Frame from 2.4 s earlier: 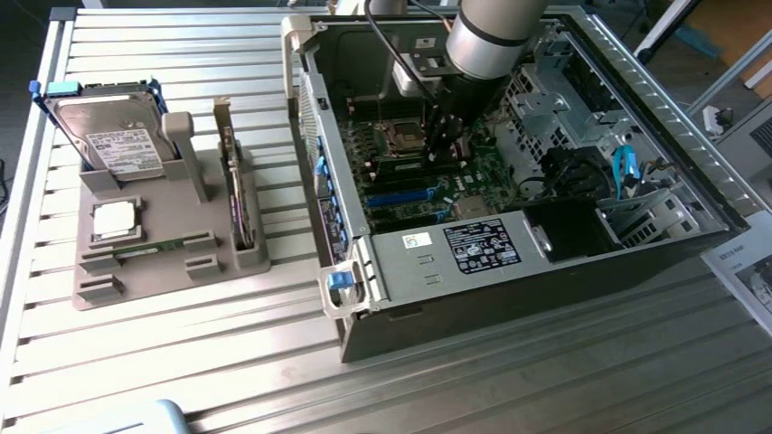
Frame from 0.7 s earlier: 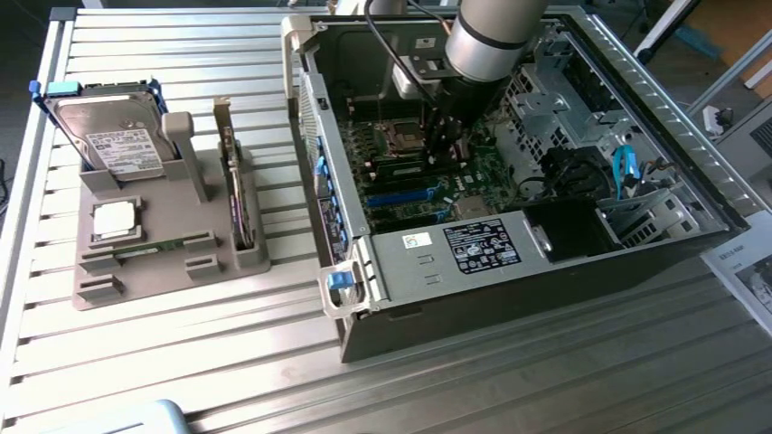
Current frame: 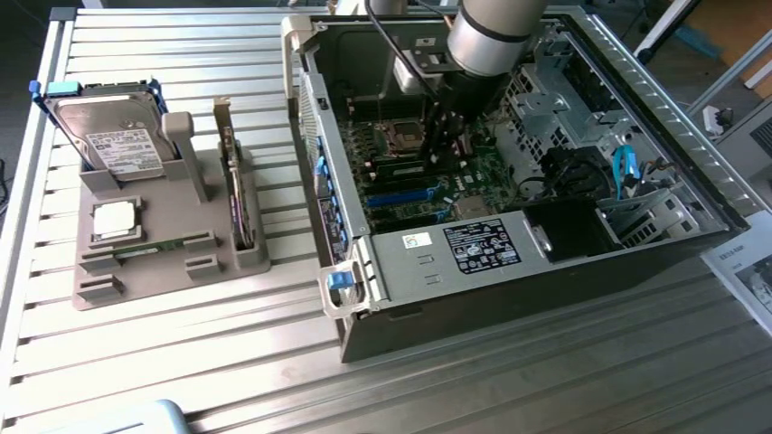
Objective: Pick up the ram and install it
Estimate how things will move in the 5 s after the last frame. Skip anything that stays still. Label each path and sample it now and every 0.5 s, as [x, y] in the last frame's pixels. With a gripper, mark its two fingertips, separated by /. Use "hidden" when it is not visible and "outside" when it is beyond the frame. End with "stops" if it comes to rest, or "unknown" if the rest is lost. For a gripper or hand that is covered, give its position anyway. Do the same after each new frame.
gripper: [428, 237]/[430, 247] [433, 221]/[435, 231] [438, 200]/[441, 210] [441, 191]/[443, 201] [442, 196]/[442, 196] [442, 196]/[442, 196] [448, 197]/[448, 197] [450, 197]/[450, 197] [453, 197]/[453, 197] [485, 199]/[486, 199] [510, 201]/[510, 201]

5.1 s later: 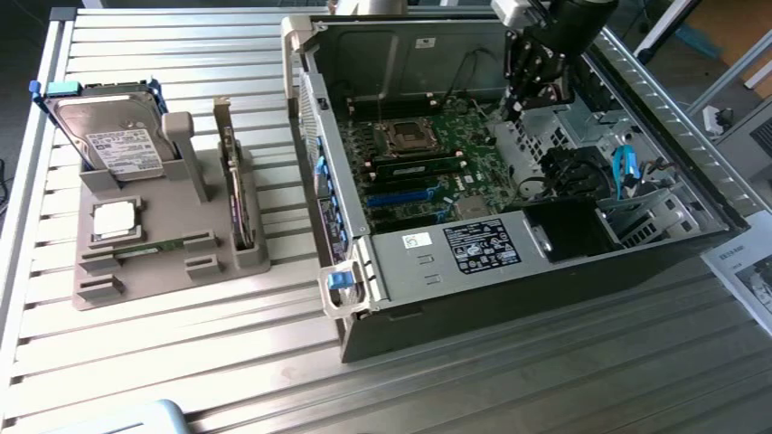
gripper: [516, 201]/[516, 201] [518, 201]/[518, 201] [518, 201]/[518, 201] [518, 201]/[518, 201] [508, 203]/[508, 204] [489, 208]/[489, 208] [471, 215]/[471, 215] [467, 224]/[467, 224] [467, 235]/[467, 235] stops

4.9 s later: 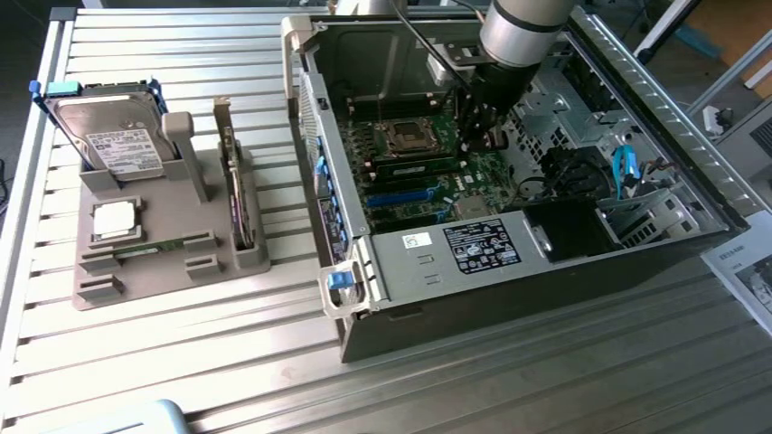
gripper: [466, 238]/[466, 238] [465, 239]/[465, 239] [464, 240]/[464, 241] [464, 241]/[464, 241] [466, 235]/[466, 235] [441, 235]/[441, 235] [418, 236]/[418, 236] [411, 236]/[412, 236] [410, 238]/[410, 239] [410, 240]/[410, 241] [413, 225]/[413, 225]

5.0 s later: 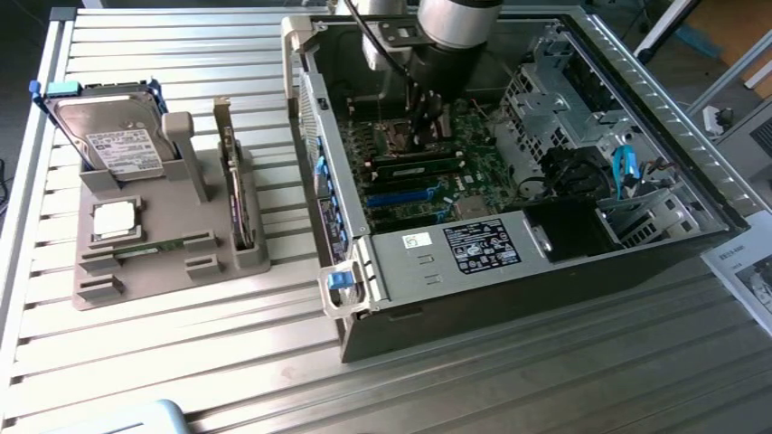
gripper: [413, 225]/[413, 225] [416, 216]/[416, 216] [429, 216]/[429, 217] stops

